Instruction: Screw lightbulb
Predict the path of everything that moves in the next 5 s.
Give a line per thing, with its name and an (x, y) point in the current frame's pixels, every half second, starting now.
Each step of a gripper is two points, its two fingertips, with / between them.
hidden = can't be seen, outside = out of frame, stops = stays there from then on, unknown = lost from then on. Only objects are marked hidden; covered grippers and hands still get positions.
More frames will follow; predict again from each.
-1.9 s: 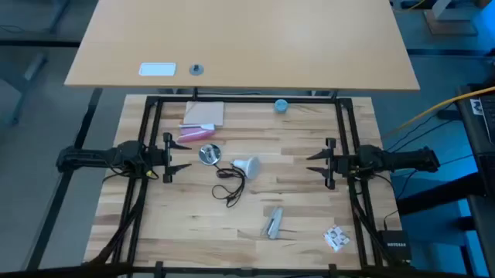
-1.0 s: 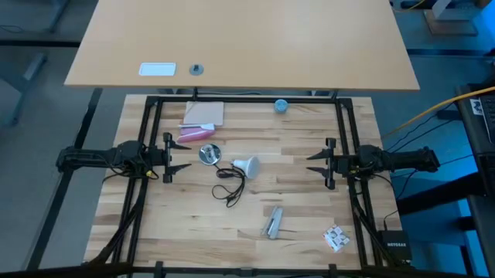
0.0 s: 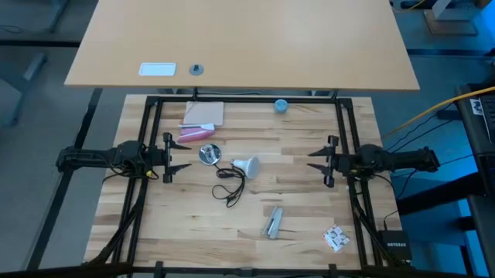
white light bulb: (247, 167) (247, 167) (247, 167) (247, 167) (247, 167) (247, 167) (247, 167) (248, 166) (250, 160) (251, 149) (249, 144)
robot's right gripper: (307, 165)/(308, 157) (314, 159)/(314, 150) (308, 147)/(309, 140) (295, 142)/(298, 135) (278, 145)/(281, 137) (260, 156)/(262, 148) (251, 161)/(252, 153) (238, 167)/(239, 160) (248, 170)/(248, 163) (252, 166)/(252, 159) (242, 161)/(245, 155)

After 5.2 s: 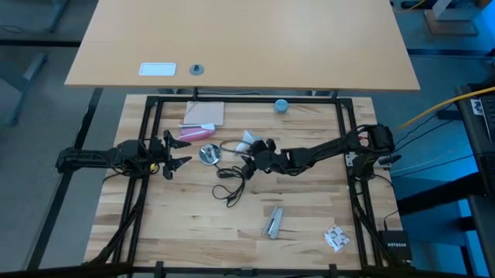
white light bulb: (248, 142) (246, 141) (246, 141) (247, 141) (245, 140) (239, 135) (233, 131) (229, 129) (230, 128) (231, 127) (235, 122)
robot's right gripper: (242, 156)/(246, 151) (238, 152)/(243, 149) (236, 154)/(242, 152) (237, 151)/(246, 151) (244, 145)/(253, 146) (236, 139)/(245, 140) (230, 133)/(239, 131) (229, 133)/(238, 129) (221, 139)/(230, 137) (224, 137)/(234, 137) (231, 128)/(241, 130)

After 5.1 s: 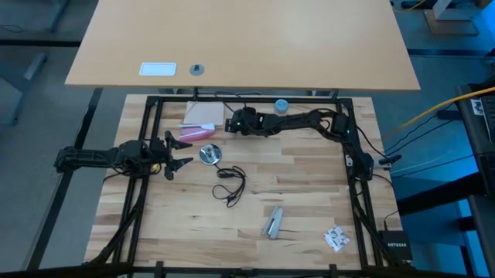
white light bulb: (236, 121) (237, 119) (237, 117) (237, 117) (235, 120) (240, 137) (252, 157) (256, 165) (254, 167) (251, 170) (248, 174)
robot's right gripper: (232, 127)/(242, 128) (235, 123)/(244, 122) (239, 128)/(248, 124) (241, 130)/(250, 124) (240, 129)/(244, 126) (246, 148)/(249, 143) (268, 163)/(270, 157) (285, 165)/(286, 158) (269, 172)/(270, 166) (263, 176)/(264, 170) (266, 176)/(265, 170)

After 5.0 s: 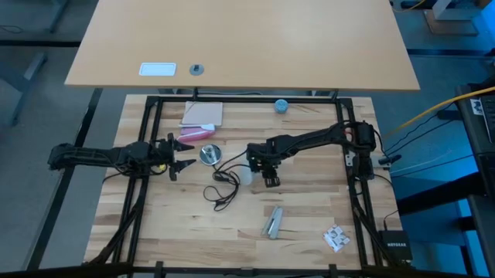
robot's right gripper: (266, 176)/(265, 170) (264, 175)/(263, 169) (260, 179)/(259, 172) (257, 175)/(257, 167) (257, 175)/(257, 163) (253, 177)/(251, 164) (247, 177)/(244, 164) (244, 179)/(241, 166) (246, 179)/(243, 166) (247, 178)/(245, 166) (244, 181)/(241, 169)

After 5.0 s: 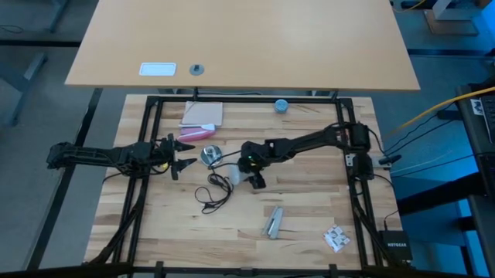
white light bulb: (239, 174) (237, 175) (234, 176) (231, 176) (220, 167) (208, 158) (200, 150) (198, 144) (199, 148) stops
robot's right gripper: (244, 181)/(241, 169) (240, 182)/(237, 174) (239, 182)/(237, 175) (236, 180)/(233, 174) (223, 172)/(221, 165) (211, 163)/(207, 155) (202, 145)/(200, 137) (199, 150)/(197, 142) (199, 156)/(197, 148) (202, 157)/(199, 149) (204, 154)/(202, 145)

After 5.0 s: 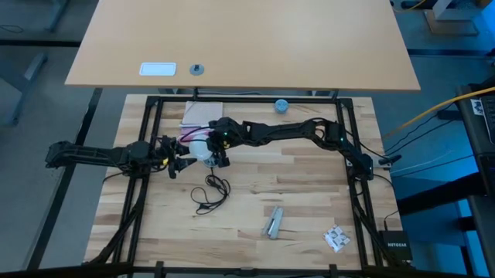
white light bulb: (202, 148) (203, 149) (203, 148) (203, 147) (203, 147) (204, 147) (201, 153) (192, 165) (184, 178) (176, 186) (169, 191)
robot's left gripper: (197, 151)/(197, 159) (197, 150)/(197, 159) (196, 149)/(197, 157) (196, 148)/(197, 155) (196, 148)/(197, 155) (196, 148)/(197, 156) (196, 148)/(197, 156) (195, 146)/(197, 153) (195, 144)/(197, 151) (193, 140)/(195, 149) (169, 147)/(173, 154)
robot's right gripper: (204, 154)/(202, 145) (206, 154)/(204, 146) (207, 156)/(205, 148) (208, 156)/(206, 147) (208, 157)/(205, 146) (211, 156)/(209, 145) (215, 153)/(212, 142) (223, 152)/(220, 142) (227, 144)/(225, 133) (233, 147)/(231, 136) (238, 148)/(236, 137)

